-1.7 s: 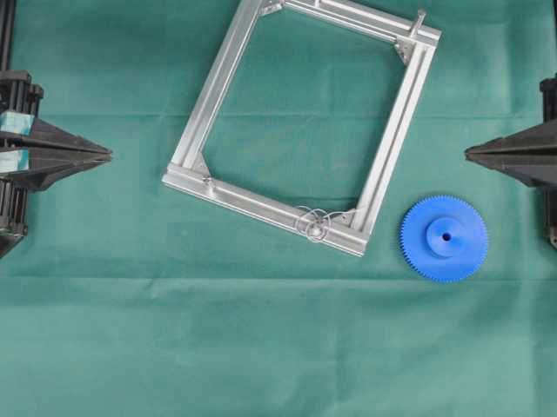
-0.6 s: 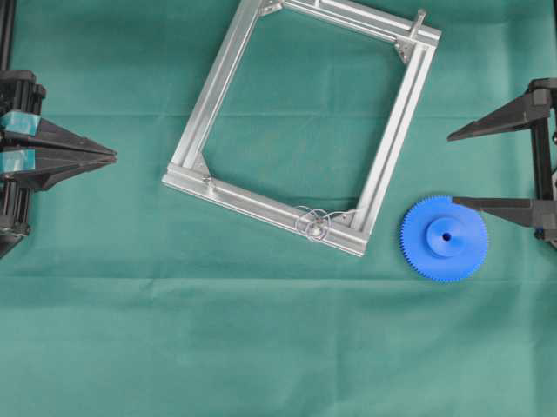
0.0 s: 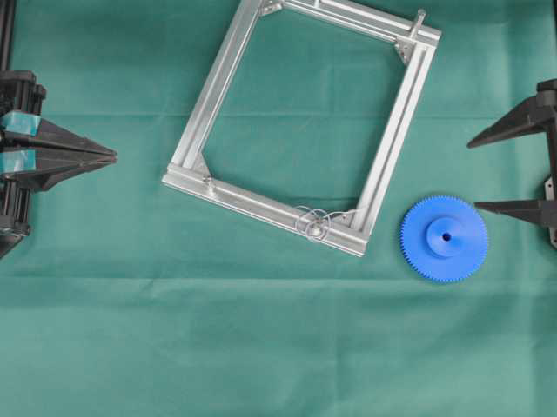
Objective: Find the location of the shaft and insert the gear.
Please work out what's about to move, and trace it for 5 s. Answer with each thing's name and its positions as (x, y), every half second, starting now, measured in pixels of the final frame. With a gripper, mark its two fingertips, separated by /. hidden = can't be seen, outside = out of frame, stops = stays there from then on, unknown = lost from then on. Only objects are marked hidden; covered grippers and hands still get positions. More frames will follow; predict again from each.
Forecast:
robot's left gripper: (84, 141)/(84, 141) (84, 136)/(84, 137) (86, 127)/(86, 127) stops
robot's right gripper: (464, 213)/(460, 142) (474, 221)/(472, 153) (457, 251)/(453, 188) (449, 259)/(450, 201) (439, 261)/(441, 206) (435, 261)/(438, 208) (431, 264)/(436, 211) (432, 265)/(437, 212) (433, 259)/(436, 219) (438, 259)/(441, 218) (437, 257)/(440, 213)

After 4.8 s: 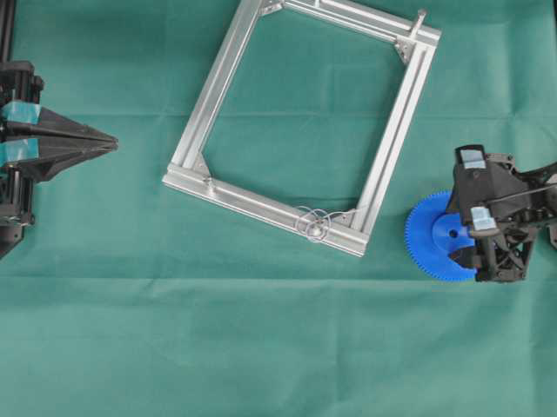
blue plastic gear: (451, 235) (441, 230) (431, 225) (397, 224) (352, 225) (343, 227) (341, 229) (338, 230) (328, 238) (316, 240) (311, 226)
robot's right gripper: (437, 258)/(440, 216) (438, 254)/(440, 209) (426, 248)/(428, 200) (382, 251)/(385, 204) (336, 249)/(341, 201) (326, 248)/(331, 201) (324, 249)/(330, 203) (322, 250)/(327, 204) (316, 257)/(321, 210) (301, 264)/(304, 216) (293, 251)/(298, 204)

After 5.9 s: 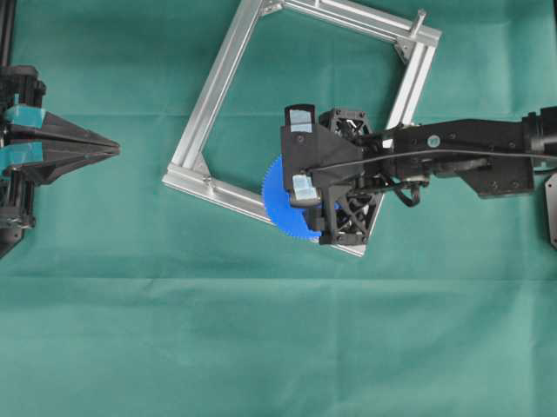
blue plastic gear: (308, 193) (322, 189) (330, 204) (326, 219) (317, 222) (315, 222) (315, 222) (316, 222) (318, 221) stops
robot's right gripper: (291, 211)/(298, 166) (309, 207)/(318, 162) (317, 218)/(326, 173) (308, 242)/(314, 196) (297, 247)/(302, 201) (298, 247)/(303, 201) (303, 247)/(308, 201) (304, 247)/(309, 201) (306, 238)/(312, 192) (306, 234)/(312, 188) (308, 231)/(316, 186)

